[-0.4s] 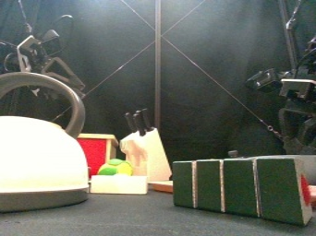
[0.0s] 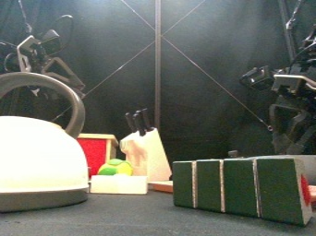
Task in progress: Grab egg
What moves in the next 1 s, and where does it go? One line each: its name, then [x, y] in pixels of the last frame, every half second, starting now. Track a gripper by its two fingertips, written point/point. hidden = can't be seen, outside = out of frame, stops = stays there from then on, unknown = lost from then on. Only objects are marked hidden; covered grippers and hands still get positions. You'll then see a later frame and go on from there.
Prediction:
right gripper: [279, 165]/[285, 167] [268, 169]/[276, 171] [269, 174]/[282, 177]

